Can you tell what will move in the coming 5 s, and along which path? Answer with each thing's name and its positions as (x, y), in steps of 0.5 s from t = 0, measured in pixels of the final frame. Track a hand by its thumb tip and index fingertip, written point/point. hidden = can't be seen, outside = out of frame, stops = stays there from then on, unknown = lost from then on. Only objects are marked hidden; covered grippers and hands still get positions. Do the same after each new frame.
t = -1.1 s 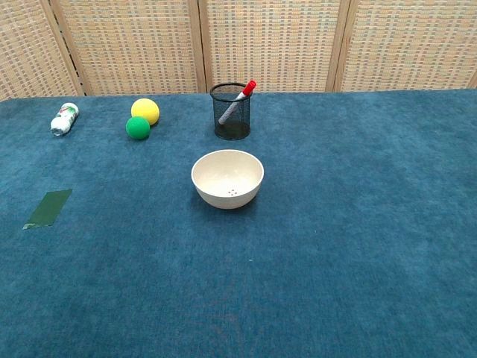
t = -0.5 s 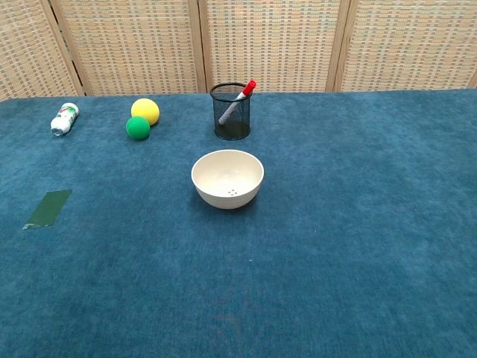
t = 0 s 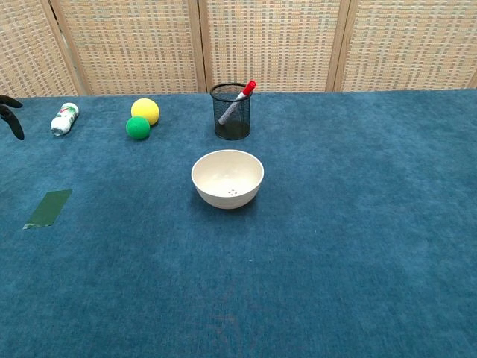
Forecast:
robot hand: (0, 135)/(22, 139) (28, 158)/(50, 164) (42, 171)/(62, 177) (49, 175)/(68, 182) (51, 180)/(71, 186) (50, 183)/(70, 190) (44, 158)/(62, 169) (51, 171)/(62, 171) (56, 186)/(64, 181) (61, 194)/(70, 185) (64, 196)/(72, 188)

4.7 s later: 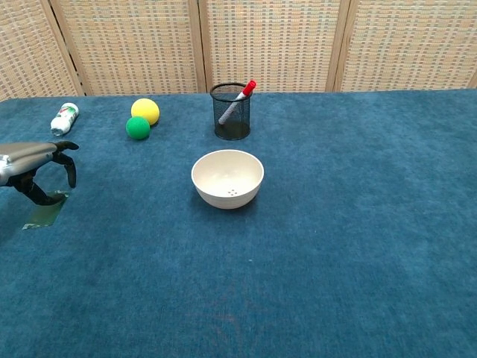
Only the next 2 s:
robot hand: (63, 195)/(73, 186) (64, 197)/(72, 189) (65, 198)/(63, 194) stops

